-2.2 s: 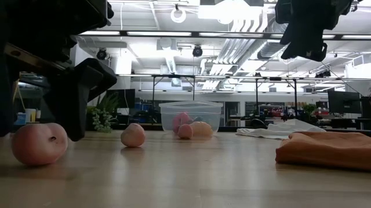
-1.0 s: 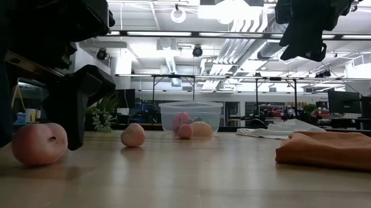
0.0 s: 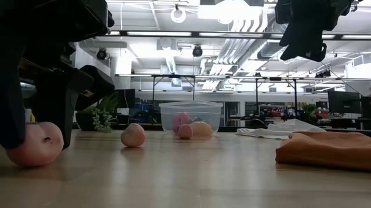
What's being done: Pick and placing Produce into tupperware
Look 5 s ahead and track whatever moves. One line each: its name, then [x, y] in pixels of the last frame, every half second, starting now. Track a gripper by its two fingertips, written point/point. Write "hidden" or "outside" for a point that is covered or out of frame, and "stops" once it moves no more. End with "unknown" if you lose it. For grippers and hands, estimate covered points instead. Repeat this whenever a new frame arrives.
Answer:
large pink peach: [34, 144] [88, 118] [142, 92] [164, 74] [186, 56] [193, 38] [184, 47] [174, 56] [174, 63] [177, 70] [178, 76]
robot's left gripper: [56, 145]/[16, 143] [78, 128]/[45, 123] [152, 94]/[141, 90] [195, 59]/[193, 55] [199, 48]/[200, 45] [195, 41]/[196, 38] [184, 49]/[187, 47] [174, 58]/[177, 56] [174, 62]/[177, 60] [178, 74]/[181, 72] [183, 75]/[184, 71]
robot's right gripper: [282, 48]/[283, 60] [282, 48]/[283, 60] [280, 46]/[281, 58] [276, 40]/[276, 52] [273, 30]/[274, 41] [272, 31]/[274, 43] [271, 32]/[273, 43] [271, 32]/[272, 43] [269, 34]/[271, 44] stops

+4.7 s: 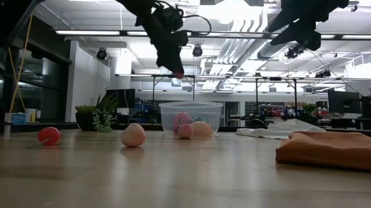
large pink peach: [179, 73] [178, 78] [180, 84] [184, 90] [186, 101] [186, 112] [187, 124] stops
robot's left gripper: [180, 75]/[182, 73] [182, 77]/[183, 74] [176, 89]/[177, 86] [184, 92]/[184, 90] [185, 103]/[186, 101] [186, 104]/[187, 102] [186, 101]/[186, 99] [186, 81]/[186, 79] [175, 71]/[175, 71] [168, 55]/[168, 55] [138, 20]/[138, 20]

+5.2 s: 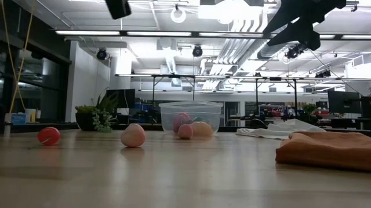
robot's left gripper: [123, 16]/[123, 15] [97, 32]/[97, 32] [76, 66]/[75, 62] [90, 71]/[85, 67] [106, 95]/[91, 84] [117, 112]/[100, 102] [121, 108]/[93, 102] [131, 126]/[110, 126] [138, 132]/[117, 134] [140, 135]/[120, 137] [138, 140]/[118, 143]

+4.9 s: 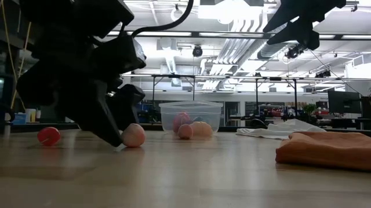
small pale peach: [133, 135] [136, 136] [138, 136] [138, 136] [139, 136] [139, 136] [139, 136] [138, 136] [153, 121] [180, 95] [194, 65]
robot's left gripper: [138, 140]/[118, 143] [136, 140]/[121, 142] [143, 135]/[129, 135] [142, 137]/[129, 137] [148, 135]/[136, 134] [147, 138]/[134, 138] [144, 142]/[132, 143] [144, 142]/[133, 143] [155, 130]/[146, 129] [181, 104]/[177, 102] [199, 67]/[198, 64]

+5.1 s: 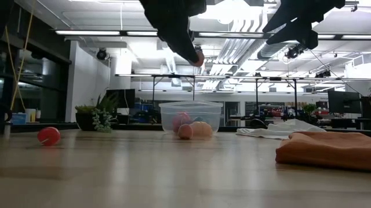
small pale peach: [196, 58] [187, 64] [177, 70] [174, 72] [184, 73] [184, 97] [185, 100] [189, 107] [194, 117] stops
robot's left gripper: [197, 65]/[195, 62] [188, 63]/[188, 61] [177, 74]/[178, 73] [175, 75]/[175, 74] [183, 77]/[183, 75] [183, 101]/[183, 100] [187, 102]/[187, 101] [186, 103]/[187, 101] [186, 92]/[186, 91] [174, 66]/[174, 66] [143, 43]/[143, 43]

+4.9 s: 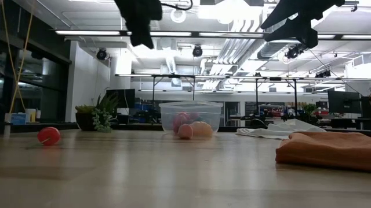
robot's left gripper: [152, 48]/[152, 48] [116, 18]/[116, 18] outside [62, 29]/[62, 28] [51, 54]/[51, 54] [41, 54]/[41, 54] [44, 58]/[44, 58] [41, 81]/[40, 81] [44, 105]/[38, 104] [56, 105]/[29, 103] [59, 122]/[28, 124]
robot's right gripper: [261, 30]/[265, 40] [260, 27]/[263, 37] [260, 27]/[263, 37] [259, 26]/[263, 37] [258, 28]/[262, 39] [251, 38]/[256, 48] [249, 42]/[255, 52] stops

